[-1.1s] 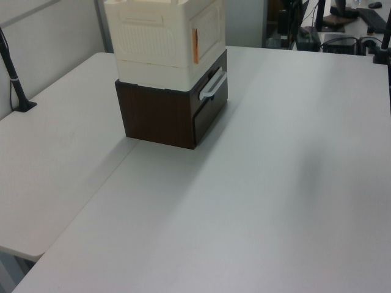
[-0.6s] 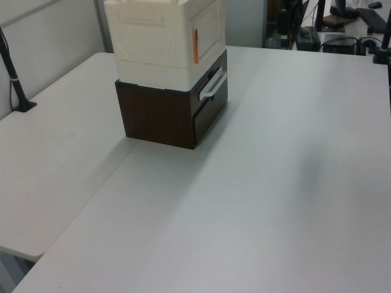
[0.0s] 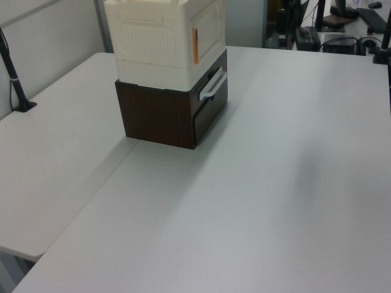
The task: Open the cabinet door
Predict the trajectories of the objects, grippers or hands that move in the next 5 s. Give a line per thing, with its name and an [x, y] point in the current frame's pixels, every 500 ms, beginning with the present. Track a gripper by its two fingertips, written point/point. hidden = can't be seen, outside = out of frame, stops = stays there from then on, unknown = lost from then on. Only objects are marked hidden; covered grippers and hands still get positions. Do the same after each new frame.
cream cabinet door with orange handle: [207, 34] [207, 34] [207, 34] [207, 34] [207, 34] [207, 34] [207, 34] [207, 34] [208, 34] [214, 33] [236, 32]
gripper: [293, 34]/[284, 47] [264, 29]/[255, 40] [234, 33]/[224, 43] [215, 28]/[204, 38] [207, 32]/[198, 42] [202, 29]/[194, 39] [200, 32]/[194, 39] [199, 39]/[194, 46] [198, 42]/[196, 45] [215, 48]/[213, 52] [270, 48]/[261, 62]

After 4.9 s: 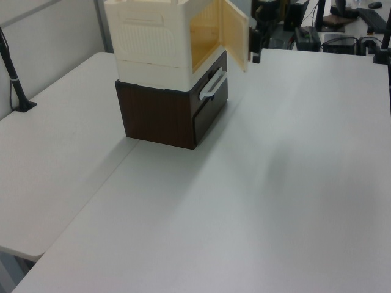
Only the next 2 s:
cream cabinet door with orange handle: [235, 32] [248, 30] [256, 27] [259, 25] [261, 22]
gripper: [265, 49]/[257, 63] [297, 14]/[291, 26] outside/[279, 9] [279, 7]/[272, 19] [283, 12]/[274, 24]

